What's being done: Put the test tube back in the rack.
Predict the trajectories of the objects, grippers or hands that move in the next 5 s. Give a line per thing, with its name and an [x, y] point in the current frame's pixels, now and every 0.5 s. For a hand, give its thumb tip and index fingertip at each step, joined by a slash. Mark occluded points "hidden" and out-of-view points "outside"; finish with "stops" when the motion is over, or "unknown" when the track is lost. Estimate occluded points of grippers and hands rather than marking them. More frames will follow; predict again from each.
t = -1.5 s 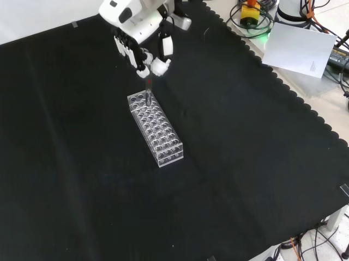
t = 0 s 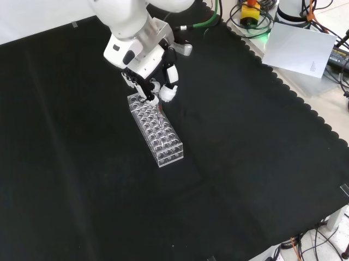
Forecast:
clear glass test tube: [160, 109] [158, 111] [156, 113] [155, 115] [157, 115] [159, 115] [160, 116] [160, 119] [160, 121] [159, 124] [159, 126]
white five-fingered robot hand: [164, 96]/[155, 102] [162, 99]/[153, 105] [160, 100]/[152, 106] [159, 102]/[151, 109] [159, 102]/[151, 109] [161, 102]/[153, 109] [163, 104]/[155, 110] [164, 105]/[155, 112] [163, 108]/[155, 114] [162, 111]/[154, 117] [162, 113]/[153, 119]

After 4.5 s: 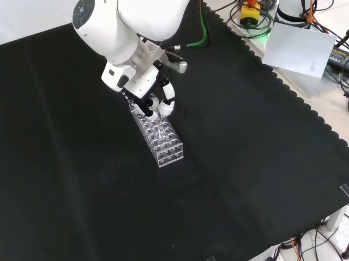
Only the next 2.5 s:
clear glass test tube: [159, 124] [159, 126] [160, 129] [162, 132] stops
white five-fingered robot hand: [162, 111]/[154, 117] [162, 113]/[153, 119] [163, 116]/[155, 122] [165, 119]/[157, 126] [167, 117]/[153, 127] [168, 110]/[145, 125]

